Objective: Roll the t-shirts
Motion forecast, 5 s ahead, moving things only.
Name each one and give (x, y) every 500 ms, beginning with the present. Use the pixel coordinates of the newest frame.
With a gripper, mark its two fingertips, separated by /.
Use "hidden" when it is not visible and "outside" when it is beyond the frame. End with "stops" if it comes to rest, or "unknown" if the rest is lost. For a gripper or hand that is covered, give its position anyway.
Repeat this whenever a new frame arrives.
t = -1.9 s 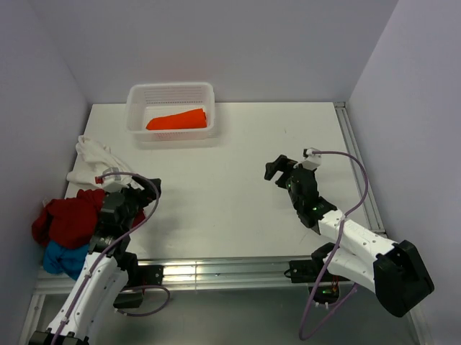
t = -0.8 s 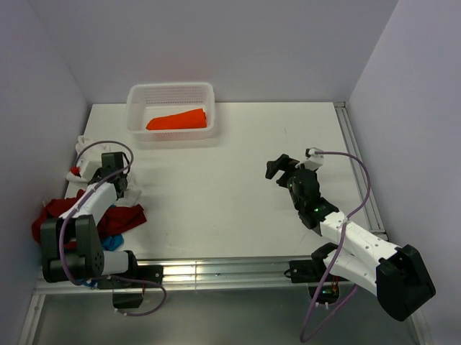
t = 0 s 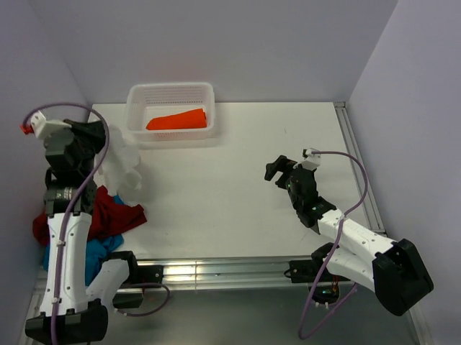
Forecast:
white t-shirt with red print: (117, 162) (158, 151) (238, 183) (245, 208) (245, 208) (245, 208) (245, 208) (245, 208) (245, 208) (246, 208) (249, 208)
white plastic basket: (171, 111) (171, 111) (171, 111) (171, 111) (169, 111) (155, 111) (118, 111) stops
rolled orange t-shirt: (179, 121) (179, 121) (179, 121) (179, 121) (178, 121) (163, 121) (129, 122) stops
robot's left gripper: (100, 121)/(100, 121) (146, 93)/(146, 93) (237, 140)/(237, 140) (207, 131)/(229, 127) (233, 126)/(250, 122) (213, 121)/(228, 115) (187, 108)/(205, 100) (171, 125)/(192, 116) (159, 182)/(179, 172) (169, 194)/(186, 185) (195, 197)/(213, 193)
robot's right gripper: (268, 164)/(288, 171) (269, 162)/(289, 169) (279, 161)/(297, 170) (283, 161)/(301, 171) (283, 161)/(301, 172) (283, 161)/(301, 172) (272, 166)/(291, 172) (228, 175)/(247, 167) (202, 206)/(219, 193) (232, 195)/(232, 195) (272, 186)/(272, 186)

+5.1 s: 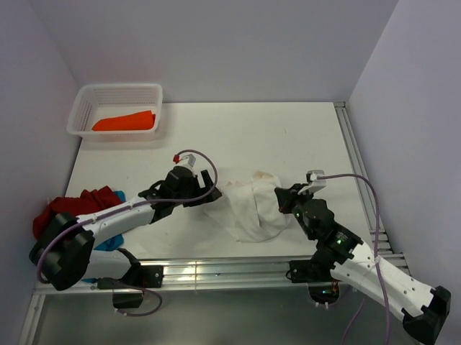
white t-shirt with red print: (251, 208) (254, 207) (256, 206) (254, 183) (237, 187) (228, 189) (227, 190) (227, 190) (227, 190) (227, 190) (234, 191)
robot's left gripper: (202, 197)/(220, 193) (206, 195)/(223, 189) (212, 193)/(212, 193) (168, 142)/(168, 142) (140, 142)/(140, 142) (158, 144)/(158, 144) (141, 152)/(157, 144) (173, 191)/(189, 187) (183, 198)/(199, 195) (186, 201)/(201, 198) (198, 206)/(214, 205)
robot's right gripper: (277, 188)/(277, 188) (288, 189)/(288, 189) (294, 190)/(294, 190) (304, 161)/(304, 161) (303, 151)/(303, 151) (271, 155)/(271, 155) (261, 164)/(280, 165) (266, 198)/(283, 201) (271, 210)/(285, 215) (272, 212)/(276, 214) (280, 184)/(280, 184)

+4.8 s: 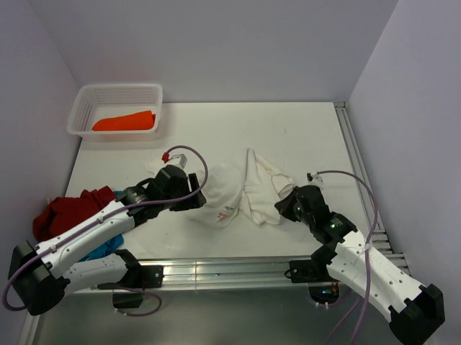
white t-shirt with red print: (228, 190) (245, 194) (245, 194) (244, 178) (238, 172) (244, 183) (269, 187) (271, 188) stops
robot's left gripper: (189, 202)/(205, 200) (212, 212)/(229, 212) (237, 220)/(253, 223) (222, 201)/(222, 201) (158, 153)/(158, 153) (155, 161)/(161, 159) (170, 180)/(180, 179) (202, 200)/(211, 200) (216, 205)/(227, 206) (211, 199)/(223, 199) (187, 207)/(200, 204)
robot's right gripper: (277, 204)/(277, 204) (285, 176)/(285, 176) (285, 176)/(285, 176) (299, 166)/(299, 166) (309, 149)/(309, 149) (298, 157)/(298, 157) (299, 142)/(299, 142) (298, 141)/(298, 141) (302, 143)/(302, 143) (305, 146)/(305, 146) (309, 148)/(309, 148)

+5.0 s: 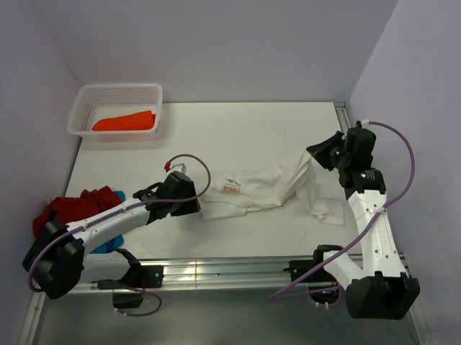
white t-shirt with red print: (273, 190) (273, 190) (273, 190) (273, 190) (271, 190) (251, 172) (240, 186) (239, 192) (238, 195) stops
robot's left gripper: (187, 209)/(200, 206) (196, 204)/(206, 203) (226, 204)/(236, 205) (236, 198)/(247, 200) (237, 199)/(237, 199) (199, 149)/(199, 149) (192, 185)/(192, 185) (198, 183)/(203, 184) (220, 194)/(230, 196) (252, 201)/(269, 207) (260, 193)/(278, 199)
robot's right gripper: (309, 149)/(309, 149) (308, 153)/(308, 153) (307, 152)/(307, 152) (305, 152)/(305, 152) (304, 153)/(304, 153) (303, 140)/(303, 140) (295, 157)/(295, 157) (294, 157)/(294, 157) (289, 156)/(289, 156) (281, 152)/(281, 152) (281, 153)/(281, 153)

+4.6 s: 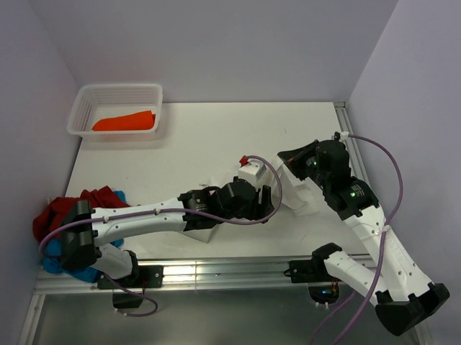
white t-shirt with red print: (238, 196) (238, 196) (238, 196) (239, 198) (225, 190) (208, 189) (190, 187) (185, 187) (185, 187) (185, 187) (194, 180)
robot's left gripper: (257, 201)/(274, 208) (259, 193)/(278, 199) (267, 196)/(268, 197) (220, 171)/(220, 171) (173, 151)/(173, 151) (148, 136)/(148, 136) (126, 128)/(126, 128) (121, 128)/(121, 128) (122, 130)/(122, 130) (122, 130)/(122, 130) (125, 125)/(125, 125)
robot's right gripper: (280, 153)/(280, 153) (280, 153)/(280, 153) (279, 153)/(279, 153) (272, 147)/(287, 161) (265, 182)/(283, 188) (270, 190)/(287, 196) (268, 199)/(283, 203) (265, 210)/(277, 219) (263, 205)/(271, 214) (267, 208)/(267, 208) (285, 147)/(285, 147)

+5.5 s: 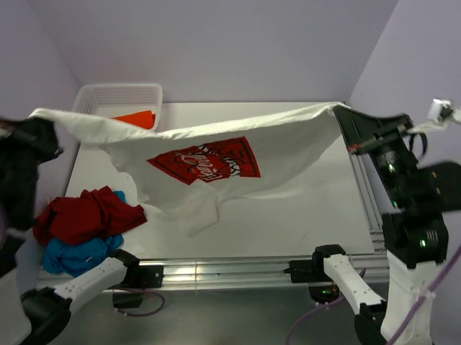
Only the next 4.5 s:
white t-shirt with red print: (209, 158) (205, 188) (224, 169) (197, 195) (226, 215) (234, 192) (239, 180) (243, 172) stops
robot's left gripper: (50, 108)/(50, 108) (52, 72)/(52, 72) (29, 74)/(29, 74) outside (131, 86)/(131, 86) (172, 88)/(172, 88) (192, 75)/(196, 76) (171, 61)/(196, 63) (157, 131)/(179, 125) (165, 181)/(184, 175)
robot's right gripper: (336, 101)/(336, 101) (352, 95)/(352, 95) (351, 87)/(351, 87) (418, 154)/(418, 154) (327, 126)/(327, 126) (322, 135)/(322, 135) (314, 92)/(318, 99) (323, 88)/(332, 105) (320, 156)/(326, 166) (318, 196)/(318, 196)

